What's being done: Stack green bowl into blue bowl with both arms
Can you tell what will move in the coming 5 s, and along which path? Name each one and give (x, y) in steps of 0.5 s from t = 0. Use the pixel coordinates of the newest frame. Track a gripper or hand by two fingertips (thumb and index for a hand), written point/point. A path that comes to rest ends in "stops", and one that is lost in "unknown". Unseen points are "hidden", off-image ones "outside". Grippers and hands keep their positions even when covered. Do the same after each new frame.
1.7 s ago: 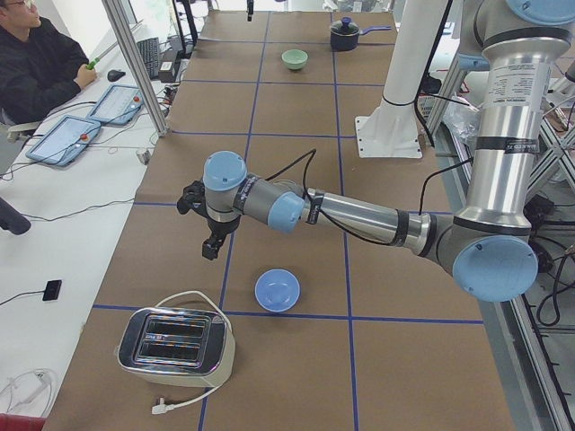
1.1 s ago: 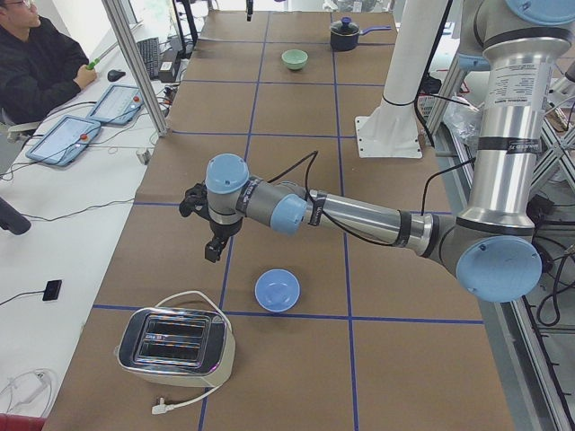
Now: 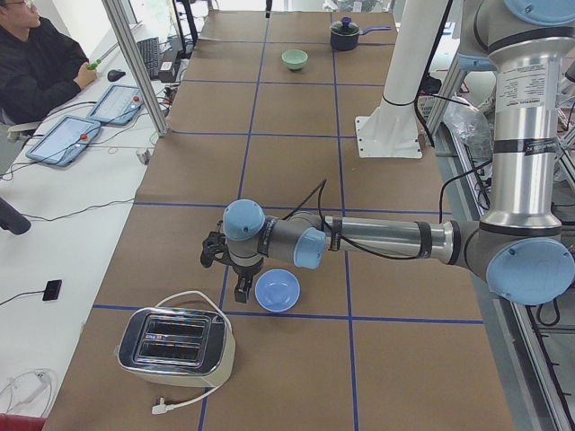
blue bowl: (277, 290) (277, 290) (277, 290) (277, 290) (277, 290) (277, 290) (277, 290) (275, 285) (270, 269) (265, 253) (264, 212)
robot's left gripper: (245, 297)/(254, 267) (247, 306)/(255, 276) (249, 309)/(257, 279) (252, 316)/(260, 287) (257, 319)/(264, 291) (260, 320)/(267, 293) (262, 322)/(270, 295) (265, 317)/(269, 301) (266, 309)/(266, 307) (257, 280)/(257, 278) (251, 215)/(252, 214)
robot's right gripper: (266, 19)/(266, 13) (276, 23)/(276, 17) (278, 25)/(277, 19) (277, 25)/(277, 19) (277, 25)/(277, 19) (277, 25)/(277, 19) (277, 25)/(276, 19) (276, 25)/(276, 19) (276, 25)/(276, 19) (276, 25)/(276, 20) (279, 31)/(278, 25)

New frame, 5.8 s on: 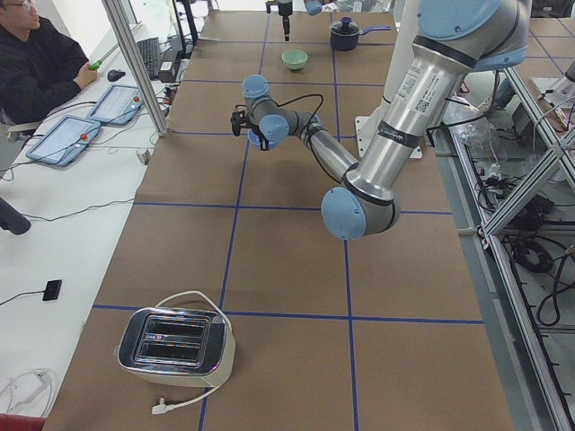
blue bowl: (262, 135) (269, 132) (276, 129) (283, 127) (285, 127) stops
green bowl: (295, 59) (295, 59) (295, 59) (295, 59) (295, 59) (295, 59) (293, 60) (291, 60) (288, 61) (282, 72) (276, 83)
hand on the left: outside outside outside outside outside outside outside outside (52, 84)/(58, 82) (49, 59)/(52, 54) (47, 33)/(45, 25)
robot's left gripper: (266, 151)/(266, 150) (270, 141)/(270, 140) (276, 140)/(276, 139) (284, 139)/(284, 139) (289, 141)/(289, 140) (289, 142)/(289, 136) (288, 144)/(289, 127) (285, 142)/(285, 126) (271, 149)/(272, 131) (251, 182)/(257, 162) (237, 222)/(247, 200)
robot's right gripper: (286, 42)/(285, 35) (290, 47)/(288, 41) (291, 51)/(289, 44) (292, 54)/(289, 47) (292, 54)/(289, 47) (292, 54)/(289, 47) (292, 55)/(290, 49) (291, 54)/(291, 53) (286, 55)/(286, 55) (272, 58)/(272, 58) (272, 78)/(272, 78)

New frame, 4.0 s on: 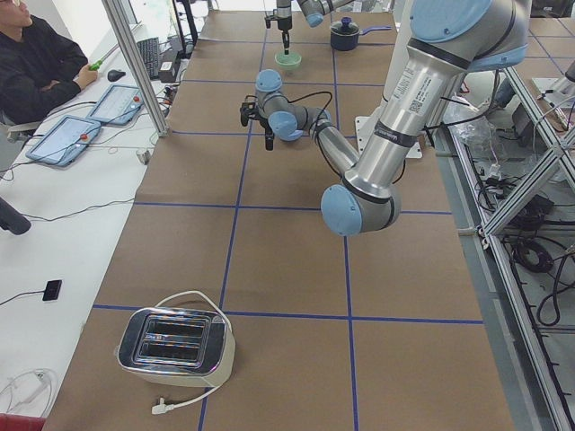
green bowl: (287, 61) (282, 72) (276, 83) (278, 94) (288, 105) (292, 111) (289, 113) (287, 115) (287, 117) (288, 119) (288, 122)
hand on the left: (52, 84)/(58, 82) (49, 57)/(52, 53) (46, 31)/(45, 24) (44, 18)/(40, 9) (43, 18)/(39, 10) outside outside outside outside outside outside
robot's left gripper: (270, 151)/(271, 132) (250, 184)/(256, 164) (236, 223)/(247, 201) (231, 246)/(244, 222) (229, 260)/(242, 234) stops
robot's right gripper: (286, 55)/(286, 55) (271, 59)/(271, 58) (272, 79)/(272, 78) (281, 87)/(281, 87) (290, 99)/(290, 98) (297, 107)/(297, 107) (296, 111)/(296, 111) (290, 109)/(290, 108) (285, 110)/(285, 109) (287, 112)/(287, 112) (289, 114)/(289, 113)

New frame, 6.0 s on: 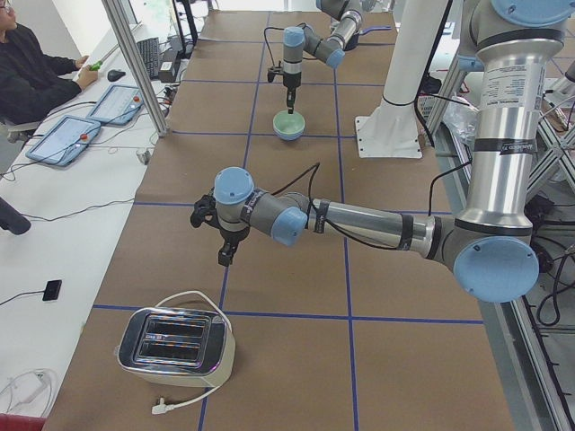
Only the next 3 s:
robot's right gripper: (289, 114)/(290, 113) (286, 115)/(287, 109) (263, 91)/(264, 84) (251, 63)/(252, 56) (253, 42)/(254, 36) (253, 34)/(254, 27) (251, 27)/(252, 20)

